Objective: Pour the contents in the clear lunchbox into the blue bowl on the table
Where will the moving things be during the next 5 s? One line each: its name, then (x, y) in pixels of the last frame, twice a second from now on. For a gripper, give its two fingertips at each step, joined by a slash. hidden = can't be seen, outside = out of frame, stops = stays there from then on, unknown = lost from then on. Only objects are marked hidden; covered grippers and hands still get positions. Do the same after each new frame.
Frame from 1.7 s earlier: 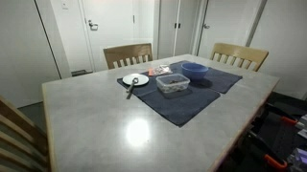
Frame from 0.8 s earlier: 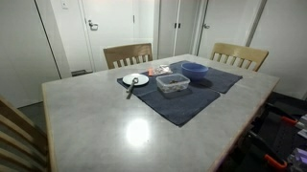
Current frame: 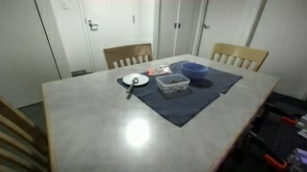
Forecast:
gripper: outside (223, 10)/(208, 5) (204, 15)/(187, 9) (204, 16)/(187, 11) (197, 19)/(180, 14) (192, 33)/(175, 30) (187, 44)/(172, 40) (186, 45)/(171, 41) (182, 57)/(166, 55) (175, 62)/(159, 61) (173, 72)/(157, 72)

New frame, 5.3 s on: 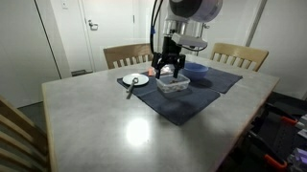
gripper: (174, 77)/(158, 78) (172, 83)/(156, 84) (171, 83)/(155, 85) (170, 83)/(154, 84) (168, 77)/(153, 78) (163, 79)/(149, 81) (163, 81)/(149, 81) (160, 82)/(152, 83) (156, 84)/(155, 84) (158, 84)/(156, 84) (164, 81)/(162, 81)

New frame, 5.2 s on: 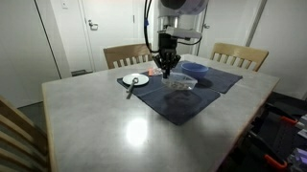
clear plastic lunchbox: (179, 81) (185, 71) (189, 63) (191, 59) (191, 59) (190, 59) (187, 57) (187, 52) (187, 49) stops
brown snack pieces: (178, 85) (183, 75) (187, 66) (190, 63) (190, 63) (189, 62) (186, 61) (186, 56) (187, 54) (188, 56) (189, 57)
gripper: (167, 78)/(165, 78) (172, 67)/(171, 67) (177, 56)/(176, 56) (180, 55)/(178, 55) (180, 55)/(179, 55) (180, 55)/(179, 55) (177, 53)/(175, 53) (174, 44)/(173, 43) (180, 39)/(178, 39) (180, 36)/(179, 35) (182, 36)/(181, 35)

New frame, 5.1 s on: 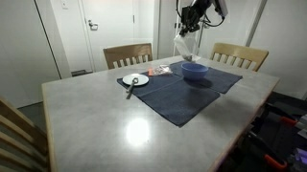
clear plastic lunchbox: (187, 47) (191, 46) (196, 45) (199, 43) (199, 42) (197, 40) (197, 40) (199, 40) (201, 40) (203, 41) (205, 41)
brown snack pieces: (189, 58) (191, 58) (193, 57) (195, 55) (194, 54) (192, 52) (191, 53) (192, 54) (193, 54) (194, 54) (198, 56)
gripper: (183, 37)/(182, 36) (187, 38)/(187, 37) (195, 33)/(195, 31) (200, 30)/(200, 28) (200, 30)/(200, 28) (201, 27)/(201, 25) (202, 27)/(203, 25) (206, 28)/(207, 26) (208, 28)/(209, 26) (211, 29)/(212, 27) (214, 30)/(216, 29)

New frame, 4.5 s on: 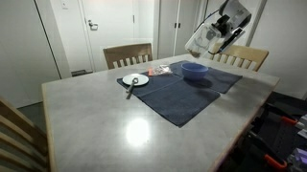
clear plastic lunchbox: (203, 41) (205, 41) (207, 40) (208, 39) (209, 39) (207, 37) (200, 36) (189, 37) (180, 43) (175, 53) (176, 64)
gripper: (211, 29)/(213, 28) (215, 30)/(216, 29) (218, 29)/(219, 28) (220, 30)/(222, 29) (221, 31)/(223, 29) (220, 27)/(222, 26) (208, 23)/(209, 21) (192, 24)/(193, 22) (178, 30)/(178, 28) (169, 42)/(168, 40) (166, 54)/(165, 52)

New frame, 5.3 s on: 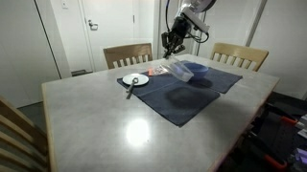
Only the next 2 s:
clear plastic lunchbox: (177, 69) (185, 75) (188, 78) (187, 79) (180, 84)
gripper: (167, 59)/(165, 58) (173, 68)/(171, 67) (176, 71)/(175, 71) (174, 72)/(173, 72) (172, 74)/(168, 73)

